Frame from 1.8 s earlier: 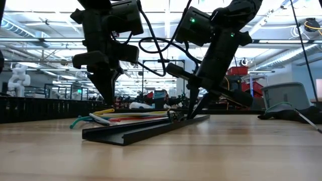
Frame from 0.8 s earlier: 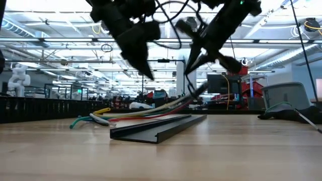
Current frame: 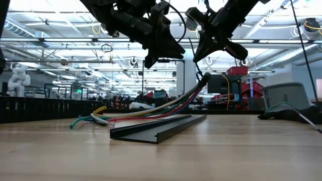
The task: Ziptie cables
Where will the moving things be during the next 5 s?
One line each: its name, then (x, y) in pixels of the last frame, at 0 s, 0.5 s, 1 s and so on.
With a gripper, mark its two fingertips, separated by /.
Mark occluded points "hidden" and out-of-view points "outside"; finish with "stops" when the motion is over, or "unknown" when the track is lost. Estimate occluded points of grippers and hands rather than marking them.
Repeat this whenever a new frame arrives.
multicolored cable bundle: (152, 108) (152, 108) (152, 108) (151, 108) (149, 109) (147, 110) (147, 113) (147, 116) stops
black zip tie: (197, 66) (194, 66) (192, 64) (188, 63) (192, 64) (195, 65) (210, 85) (224, 93) (235, 64) stops
robot's left gripper: (182, 56)/(184, 51) (191, 68)/(197, 58) (192, 70)/(199, 61) (192, 69)/(192, 68) (193, 76)/(194, 75) (199, 89)/(199, 88) (206, 78)/(209, 75) (186, 45)/(190, 39) (90, 59)/(95, 54) (47, 90)/(55, 90) (35, 114)/(42, 115)
robot's right gripper: (193, 62)/(193, 62) (189, 58)/(189, 58) (186, 56)/(186, 56) (186, 50)/(186, 50) (191, 44)/(191, 44) (196, 44)/(196, 44) (202, 49)/(203, 50) (216, 49)/(222, 49) (194, 45)/(198, 46) (193, 47)/(197, 49) (192, 46)/(196, 49)

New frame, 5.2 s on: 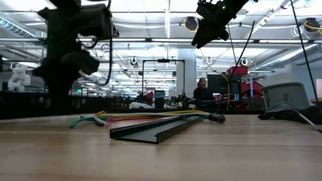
black channel cover: (162, 128) (162, 128) (163, 128) (189, 131) (146, 124) hidden (166, 118) hidden hidden hidden hidden
black slotted cable duct: (53, 105) (116, 39) (180, 59) (204, 97) (132, 108) (142, 107) (140, 106) (144, 112) (150, 112) (147, 112) (147, 112)
robot's left gripper: (62, 105)/(63, 105) (137, 25)/(137, 25) (193, 25)/(193, 25) (279, 77)/(279, 77) (158, 140)/(158, 140) (137, 118)/(137, 118) (138, 112)/(138, 112) (150, 116)/(150, 116) (150, 108)/(146, 105) (148, 34)/(148, 32) (130, 45)/(131, 44)
robot's right gripper: (192, 44)/(197, 47) (210, 25)/(217, 28) (224, 26)/(231, 29) (224, 27)/(230, 29) (224, 27)/(231, 29) (224, 27)/(230, 29) (224, 27)/(230, 29) (224, 27)/(230, 29) (224, 27)/(230, 29) (212, 27)/(215, 33) (195, 90)/(205, 91)

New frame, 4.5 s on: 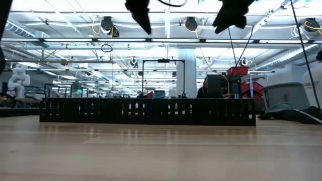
multicolored cable bundle: (146, 114) (146, 114) (146, 114) (146, 114) (146, 114) (148, 112) (158, 91) (156, 63) (145, 49) (152, 44) (156, 44)
black zip tie: (237, 65) hidden hidden hidden hidden hidden hidden hidden hidden hidden (224, 14)
robot's left gripper: (148, 34)/(148, 32) (130, 45)/(131, 44) (134, 41)/(134, 40) (133, 41)/(133, 40) (132, 42)/(133, 41) (131, 42)/(132, 42) (139, 35)/(141, 33) (162, 26)/(161, 18) (166, 10)/outside (168, 14)/(167, 1) (171, 13)/(170, 0)
robot's right gripper: (212, 27)/(215, 33) (195, 90)/(205, 91) (206, 103)/(218, 101) (200, 105)/(214, 104) (200, 126)/(214, 124) (210, 124)/(211, 124) (207, 75)/(207, 75) (199, 38)/(199, 38) (189, 26)/(189, 26) (186, 14)/(186, 14) (181, 12)/(181, 13)

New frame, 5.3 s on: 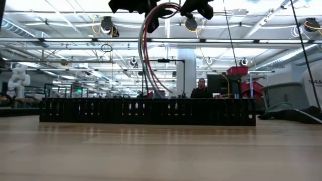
multicolored cable bundle: (152, 43) (157, 36) (163, 36) (167, 38) (163, 36) (160, 31) (158, 24) (158, 19) (158, 15) (157, 12) (157, 12)
black zip tie: (224, 13) (224, 12) (227, 11) (227, 11) (225, 10) (225, 10) (223, 7) (222, 5) stops
robot's left gripper: (170, 11)/outside (159, 21)/(157, 8) (170, 24)/(170, 14) (172, 33)/(172, 24) (160, 32)/(162, 24) (163, 28)/(166, 20) (162, 34)/(165, 25) (160, 34)/(163, 26) (159, 31)/(162, 23) stops
robot's right gripper: (181, 13)/(181, 13) (183, 13)/(183, 14) (186, 11)/(186, 11) (187, 13)/(188, 13) (186, 11)/(186, 11) (184, 8)/(184, 8) (181, 2)/(181, 3) outside outside outside outside

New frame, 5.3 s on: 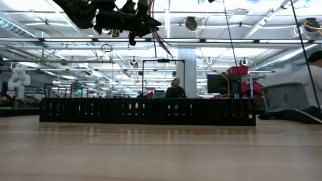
multicolored cable bundle: (157, 12) (158, 12) (161, 18) (145, 24) (135, 35) (133, 50) (139, 67) (133, 78) (127, 89) stops
black zip tie: (221, 3) (221, 3) hidden hidden hidden hidden (248, 39) (251, 52) (251, 57) (250, 62) (247, 65)
robot's left gripper: (159, 27)/(161, 24) (160, 32)/(160, 31) (156, 44)/(157, 43) (126, 43)/(126, 42) (97, 47)/(97, 47) (94, 67)/(94, 67) (94, 82)/(93, 82) (81, 92)/(80, 92) (78, 110)/(77, 110) (72, 111)/(71, 111) (76, 110)/(75, 110)
robot's right gripper: outside outside outside (196, 15)/(196, 16) (196, 27)/(196, 28) (212, 50)/(212, 50) (222, 71)/(222, 71) (222, 87)/(222, 87) (223, 96)/(223, 96) (220, 99)/(220, 99) (224, 92)/(224, 92)

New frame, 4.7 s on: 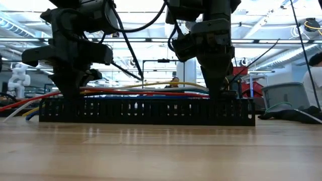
multicolored cable bundle: (126, 93) (129, 90) (126, 98) (135, 107) (137, 110) (139, 112) (140, 111) (140, 109) (140, 112) (140, 115) (140, 115)
black zip tie: (250, 64) (245, 66) (242, 63) (252, 73) (254, 72) (256, 71) (255, 69) (253, 63) (255, 64) stops
black slotted cable duct: (147, 112) (149, 112) (149, 112) (161, 112) (166, 112) (170, 111) (173, 107) (173, 104) (172, 108) (172, 112) (172, 112)
robot's left gripper: (72, 111)/(71, 111) (76, 111)/(74, 111) (73, 111)/(71, 111) (69, 112)/(66, 112) (59, 113)/(48, 113) (61, 113)/(47, 113) (59, 112)/(46, 113) (59, 112)/(45, 113) (60, 112)/(46, 113) (60, 100)/(45, 100) (104, 86)/(102, 85)
robot's right gripper: (221, 102)/(221, 102) (223, 94)/(223, 94) (226, 126)/(226, 126) (236, 127)/(234, 127) (242, 127)/(238, 126) (240, 121)/(235, 121) (247, 110)/(240, 113) (239, 98)/(233, 101) (237, 96)/(235, 97) (218, 65)/(218, 66) (203, 86)/(203, 86)

